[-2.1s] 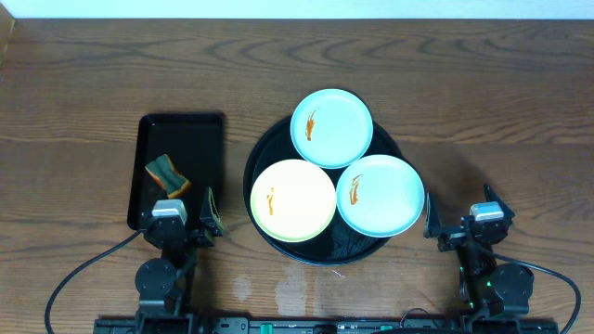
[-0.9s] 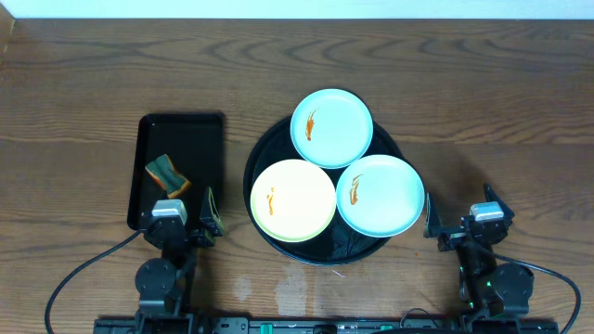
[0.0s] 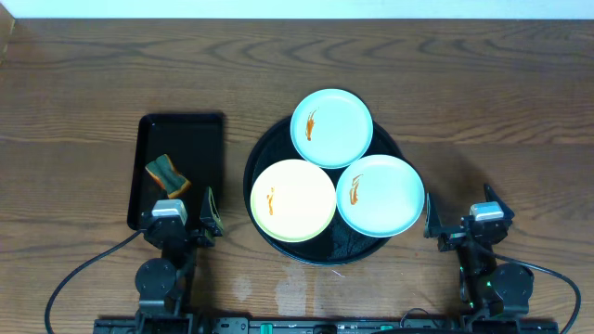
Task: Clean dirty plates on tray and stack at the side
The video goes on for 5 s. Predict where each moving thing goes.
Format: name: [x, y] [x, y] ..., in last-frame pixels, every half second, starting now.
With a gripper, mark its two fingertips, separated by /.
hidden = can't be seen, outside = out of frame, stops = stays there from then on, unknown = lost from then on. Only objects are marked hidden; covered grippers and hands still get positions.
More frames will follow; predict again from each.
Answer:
green and orange sponge: [168, 176] [168, 176] [168, 176] hidden [168, 176] [168, 176] [168, 176] [168, 176] [169, 178] [169, 179] [147, 149]
robot's left gripper: [167, 192]/[208, 189] [170, 194]/[205, 186] [155, 179]/[191, 174] [126, 177]/[169, 158] [121, 156]/[166, 140] [135, 183]/[171, 152] [143, 186]/[174, 160] [153, 194]/[182, 170] [162, 189]/[177, 177] [168, 185]/[169, 184] [142, 149]/[144, 148]

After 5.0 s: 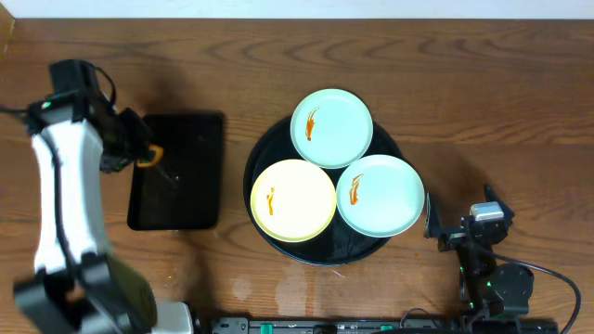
green and orange sponge: [147, 149] [146, 139] [165, 153] [172, 150] [172, 125] [177, 126] [169, 125] stops
robot's left gripper: [142, 149]/[144, 148] [152, 150]/[154, 148] [130, 117]/[132, 115] [174, 163]/[175, 161] [175, 129]/[175, 127] [182, 127]/[181, 125] [169, 127]/[168, 125] stops

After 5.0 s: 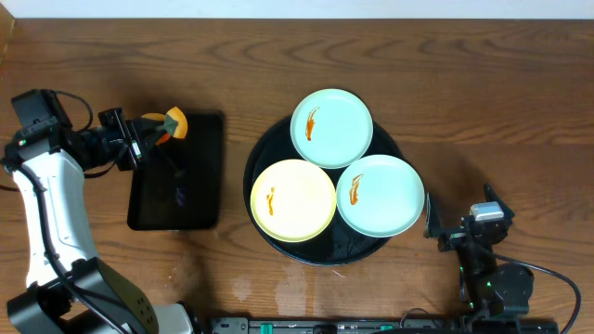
green and orange sponge: [168, 124] [168, 124] [168, 124] [168, 130] [170, 146] [170, 124] [171, 102] [172, 96] [175, 112] [185, 122] [163, 104]
robot's left gripper: [170, 126]/[169, 123] [170, 126]/[169, 123] [170, 126]/[169, 123] [169, 126]/[169, 124] [172, 157]/[171, 155] [170, 106]/[170, 104] [187, 113]/[186, 111] [198, 141]/[198, 139] [172, 112]/[172, 109] [197, 129]/[197, 127] [181, 138]/[181, 136]

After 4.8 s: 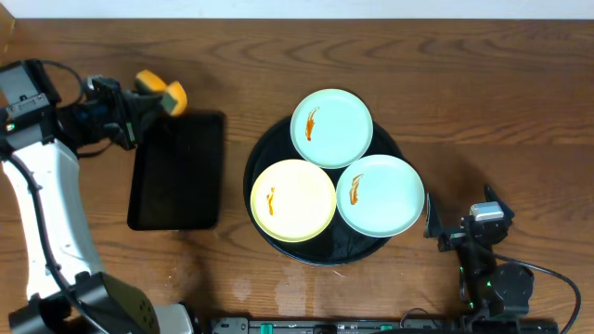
green and orange sponge: [162, 93] [164, 121] [175, 123] [187, 125] [238, 134] [285, 180] [291, 193] [296, 200] stops
robot's left gripper: [168, 100]/[168, 98] [164, 125]/[165, 123] [164, 119]/[165, 117] [185, 126]/[186, 124] [236, 141]/[238, 141] [287, 181]/[289, 180] [297, 203]/[306, 202] [279, 187]/[296, 184] [162, 186]/[186, 169] [148, 207]/[181, 182] [148, 208]/[182, 183]
robot's right gripper: [430, 193]/[482, 185] [430, 193]/[482, 185] [430, 193]/[482, 185] [430, 193]/[482, 185] [430, 193]/[482, 185] [430, 193]/[482, 185] [430, 193]/[482, 185] [430, 193]/[482, 185] [430, 192]/[483, 184] [406, 224]/[449, 184] [417, 205]/[466, 165]

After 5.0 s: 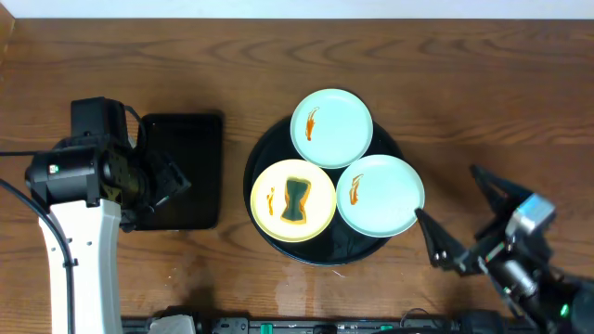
robot's left gripper: [148, 208]/[182, 183] [148, 212]/[182, 187] [148, 212]/[182, 186] [148, 212]/[182, 186] [148, 212]/[182, 186] [148, 212]/[182, 186] [148, 212]/[182, 187] [149, 213]/[183, 188] [179, 208]/[214, 189] [235, 201]/[265, 190] [259, 204]/[287, 197]
robot's right gripper: [417, 205]/[466, 165] [395, 188]/[415, 130] [353, 155]/[387, 129] [310, 162]/[336, 145] [316, 175]/[333, 168] [317, 182]/[331, 177] [322, 183]/[335, 179] [327, 186]/[332, 184] [330, 185]/[330, 185] [322, 186]/[322, 186] [321, 189]/[321, 189]

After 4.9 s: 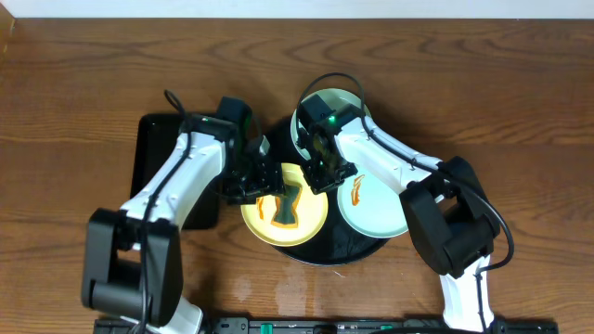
green and orange sponge: [287, 205] [298, 204] [298, 203] [299, 202] [299, 203] [299, 203] [293, 205] [278, 202] [285, 192] [291, 193] [271, 195]
yellow plate: [284, 204] [295, 204] stops
robot's left gripper: [258, 201]/[286, 195] [274, 202]/[299, 198] [277, 198]/[302, 194] [285, 201]/[309, 197] [287, 207]/[309, 204] [297, 208]/[301, 207] [296, 207]/[298, 207] [264, 205]/[266, 204] [281, 189]/[283, 188] [286, 194]/[288, 194] [258, 202]/[260, 202]
robot's right gripper: [321, 189]/[321, 189] [332, 187]/[332, 187] stops

